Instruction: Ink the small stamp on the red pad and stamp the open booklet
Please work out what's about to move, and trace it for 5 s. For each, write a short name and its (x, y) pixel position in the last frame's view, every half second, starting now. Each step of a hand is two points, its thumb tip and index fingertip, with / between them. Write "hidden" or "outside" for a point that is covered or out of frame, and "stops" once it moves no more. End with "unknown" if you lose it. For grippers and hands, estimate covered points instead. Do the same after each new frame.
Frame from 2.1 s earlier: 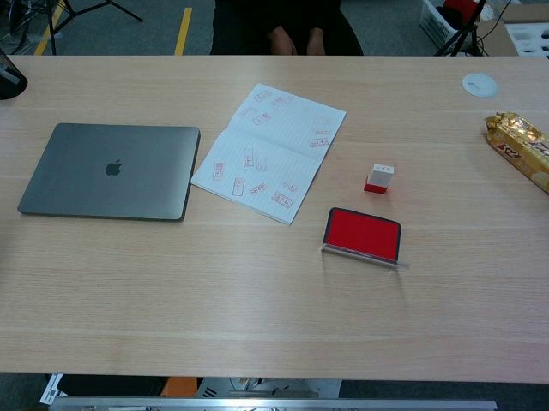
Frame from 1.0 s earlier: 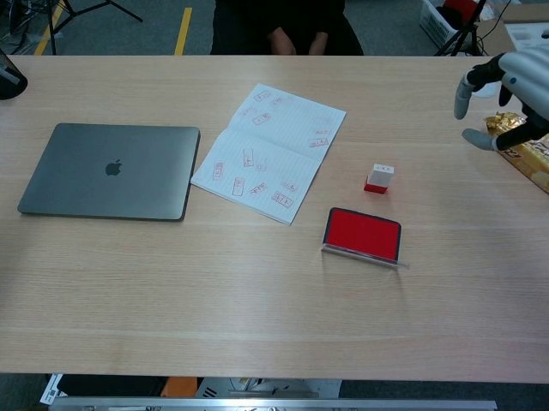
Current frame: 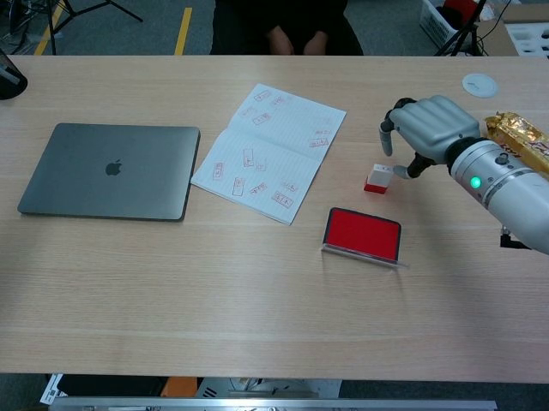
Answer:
small white and red stamp: (378, 179) (378, 179) (378, 179) (378, 178) (377, 176) (377, 176) (367, 176) (374, 205) (375, 208) (370, 218) (366, 223)
grey robot hand: (395, 170)/(389, 155) (387, 172)/(382, 158) (387, 179)/(382, 162) (385, 180)/(379, 163) (384, 177)/(377, 163) (382, 176)/(378, 164) (374, 177)/(371, 166) (380, 204)/(375, 193) (381, 207)/(375, 196) (376, 217)/(368, 208) (372, 224)/(363, 214)

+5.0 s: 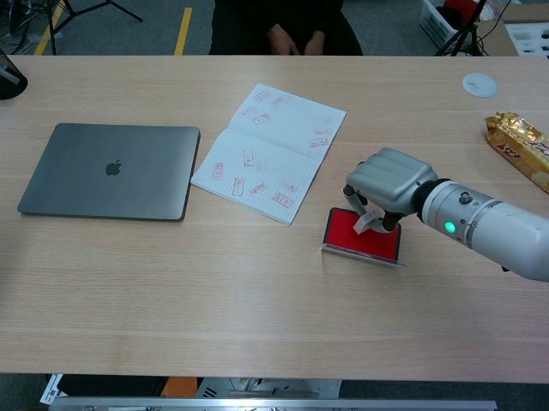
small white and red stamp: (365, 223) (366, 225) (361, 202) (345, 158) (319, 149) (307, 155) (301, 159) (296, 164) stops
grey robot hand: (371, 224)/(363, 214) (371, 226)/(365, 217) (369, 203)/(362, 192) (353, 159)/(348, 147) (326, 149)/(321, 138) (312, 155)/(308, 145) (304, 159)/(301, 148) (300, 164)/(295, 153) stops
human hand on the left: (298, 54)/(290, 59) (294, 53)/(288, 59) (293, 53)/(287, 59) (293, 53)/(287, 59) (294, 53)/(287, 59) (293, 53)/(286, 59) (288, 54)/(282, 59) stops
human hand on the right: (305, 53)/(311, 59) (309, 51)/(313, 59) (295, 51)/(302, 58) stops

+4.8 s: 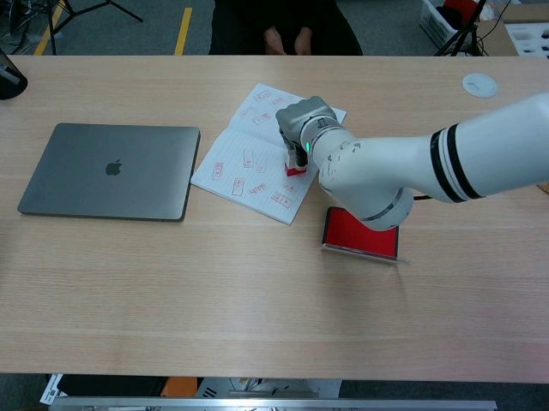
small white and red stamp: (296, 164) (296, 164) (290, 152) (298, 134) (287, 140) (284, 147) (282, 150) stops
grey robot hand: (298, 165)/(293, 154) (297, 166)/(293, 155) (293, 156)/(288, 143) (301, 138)/(296, 124) (290, 145)/(285, 131) (286, 150)/(280, 137) (283, 154)/(277, 141) (282, 155)/(276, 143) stops

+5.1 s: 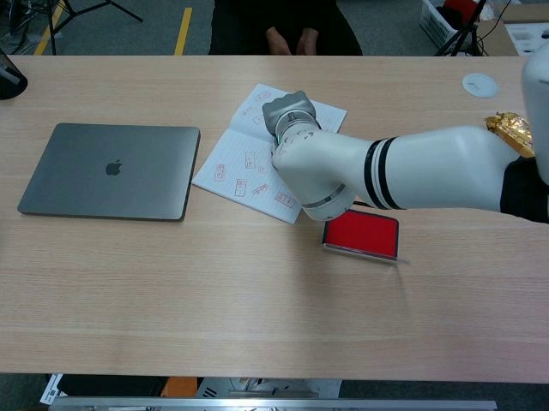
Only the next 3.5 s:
small white and red stamp: (283, 152) (277, 134) (348, 128) (374, 161) (371, 170) (371, 176) stops
grey robot hand: (284, 157)/(279, 145) (280, 140)/(275, 126) (354, 133)/(347, 118) (379, 164)/(372, 152) (377, 174)/(369, 159) (377, 176)/(365, 160) (378, 171)/(367, 158) (412, 124)/(402, 107)

